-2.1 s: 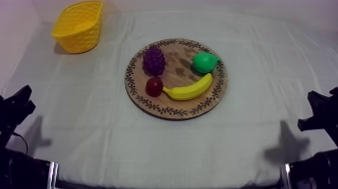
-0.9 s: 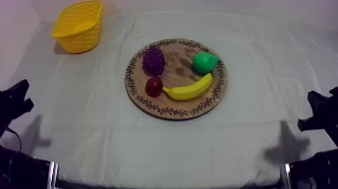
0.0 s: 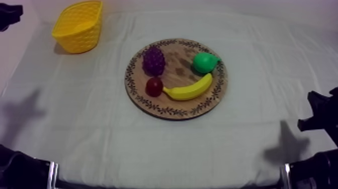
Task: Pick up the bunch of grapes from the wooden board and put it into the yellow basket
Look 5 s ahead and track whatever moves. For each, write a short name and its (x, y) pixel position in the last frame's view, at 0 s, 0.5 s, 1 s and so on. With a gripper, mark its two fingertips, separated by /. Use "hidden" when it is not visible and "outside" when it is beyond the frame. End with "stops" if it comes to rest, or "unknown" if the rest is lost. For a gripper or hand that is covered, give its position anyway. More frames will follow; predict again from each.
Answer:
robot's left gripper: (21, 17)/(21, 17) outside outside outside (132, 0)/(132, 0) (131, 7)/(131, 7) (137, 8)/(137, 8) (124, 17)/(153, 14) (129, 33)/(159, 31) (136, 49)/(164, 50) (138, 58)/(166, 59)

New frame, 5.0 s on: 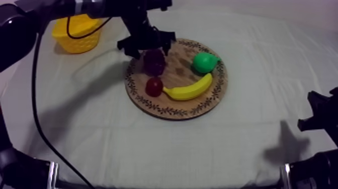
purple bunch of grapes: (154, 61) (155, 61) (157, 61) (148, 57) (124, 46) (101, 36) (66, 41) (60, 22) (67, 11) (80, 17) hidden
robot's left gripper: (138, 58)/(166, 59) (143, 62)/(167, 64) (146, 64)/(167, 66) (143, 58)/(165, 60) (131, 42)/(156, 41) (88, 39)/(113, 34) (57, 45)/(78, 38) (52, 25)/(71, 20) (60, 11)/(78, 7) (64, 12)/(86, 8) (62, 11)/(86, 6)

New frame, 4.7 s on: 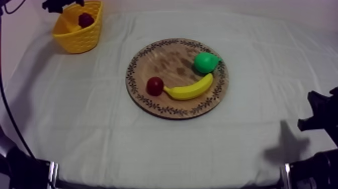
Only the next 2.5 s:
robot's left gripper: (62, 13)/(86, 8) (63, 8)/(86, 4) (59, 28)/(74, 25) (45, 86)/(51, 85) (44, 110)/(44, 110) (32, 100)/(32, 100)

